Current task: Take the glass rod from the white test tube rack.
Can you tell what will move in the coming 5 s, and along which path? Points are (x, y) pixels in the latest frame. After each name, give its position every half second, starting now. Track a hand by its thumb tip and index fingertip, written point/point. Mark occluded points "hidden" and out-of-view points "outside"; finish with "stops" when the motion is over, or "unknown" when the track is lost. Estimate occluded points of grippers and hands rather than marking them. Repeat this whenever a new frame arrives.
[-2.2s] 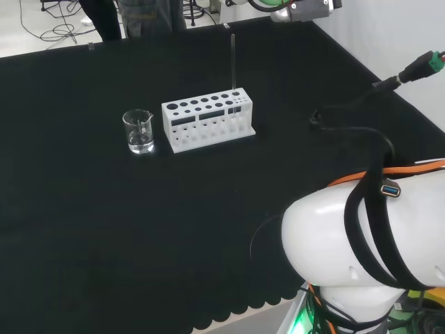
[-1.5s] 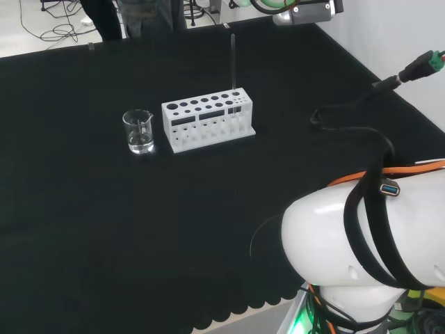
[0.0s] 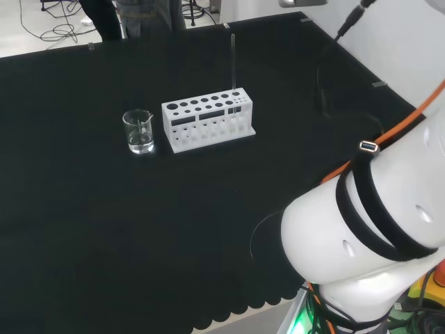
robot hand: outside outside outside outside (228, 11)/(220, 9) (226, 21)/(220, 18) (228, 29)/(221, 27) (225, 34)/(218, 31) (227, 39)/(221, 36) (231, 44)/(224, 41) (234, 49)/(227, 46)

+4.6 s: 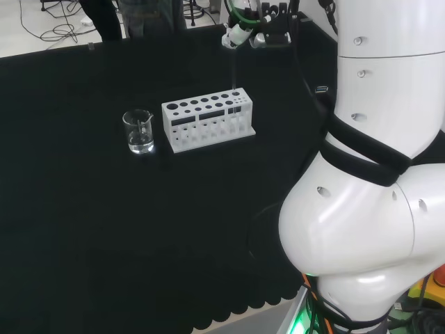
clear glass rod: (234, 77) (237, 77) (238, 77) (238, 77) (238, 77) (238, 77) (238, 77) (237, 77) (236, 77) (234, 69) (232, 56)
robot hand: (232, 45)/(225, 42) (234, 48)/(227, 46) (234, 44)/(227, 45) (236, 44)/(229, 45) (238, 46)/(232, 47) (241, 48)/(235, 50) (243, 49)/(237, 51) (243, 48)/(236, 50) (241, 46)/(234, 47) (238, 36)/(231, 37) (235, 22)/(229, 22)

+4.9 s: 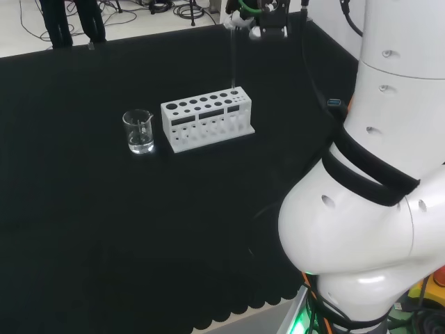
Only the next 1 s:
clear glass rod: (233, 59) (229, 43) (234, 44)
robot hand: (235, 24)/(229, 24) (236, 15)/(231, 13) (239, 11)/(233, 10)

